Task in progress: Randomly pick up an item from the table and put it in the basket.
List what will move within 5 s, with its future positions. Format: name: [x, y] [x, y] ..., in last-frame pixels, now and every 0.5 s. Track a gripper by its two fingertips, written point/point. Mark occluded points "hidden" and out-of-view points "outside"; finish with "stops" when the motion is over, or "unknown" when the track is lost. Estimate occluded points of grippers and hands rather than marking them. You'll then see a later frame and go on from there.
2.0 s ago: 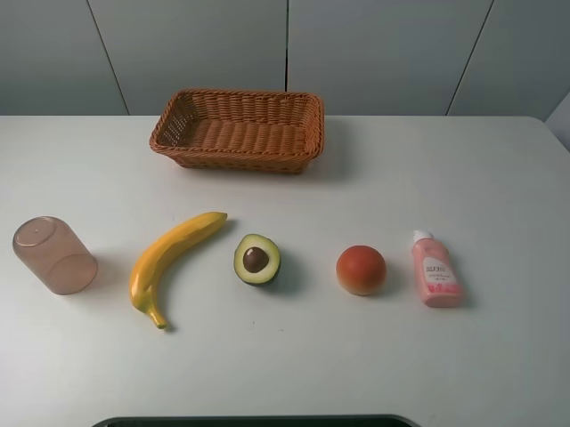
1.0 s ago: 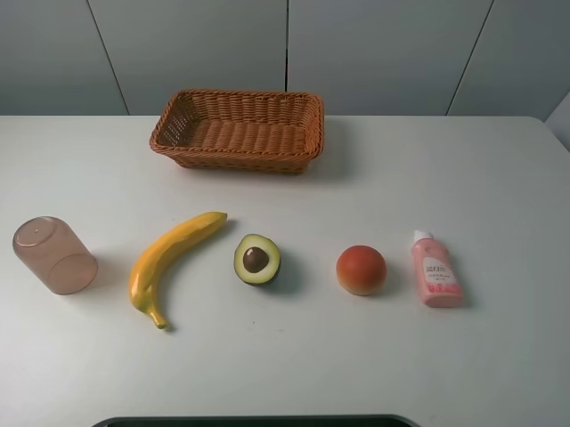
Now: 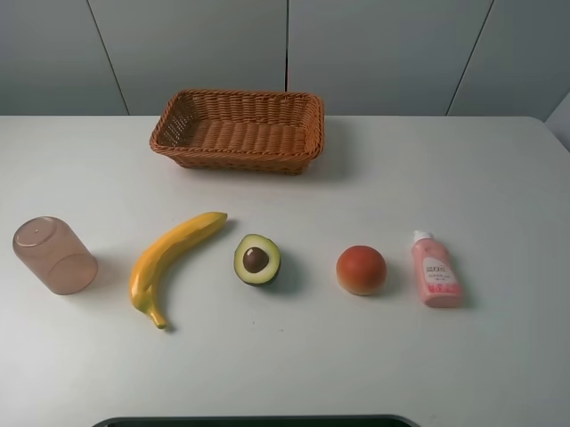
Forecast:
black robot gripper: outside outside [386, 97]/[462, 90] [294, 190]/[369, 170] [225, 265]/[297, 235] [227, 280]/[293, 250] [229, 284]/[291, 256] [232, 287]/[290, 259] [235, 290]/[289, 262] [238, 291]/[287, 264] [240, 275]/[276, 252]

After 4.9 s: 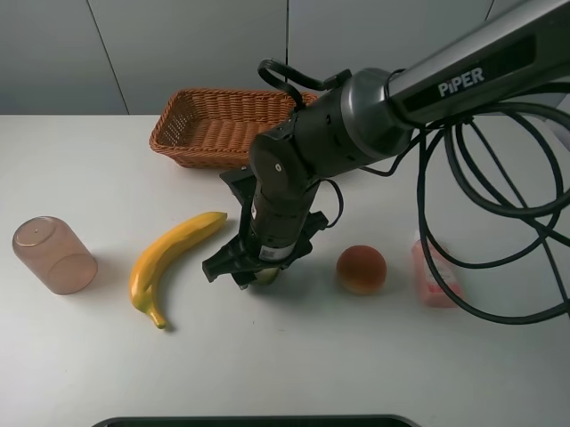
halved avocado: [260, 262] [246, 181] [246, 40] [230, 65] [232, 88] [238, 125] [240, 131] stops
black robot gripper: [243, 287]/[279, 264] [225, 205]/[263, 182] [230, 63]/[262, 38] [216, 89]/[241, 55] [218, 109]/[243, 79] [214, 119]/[248, 87] [255, 46]/[292, 23] outside outside outside outside

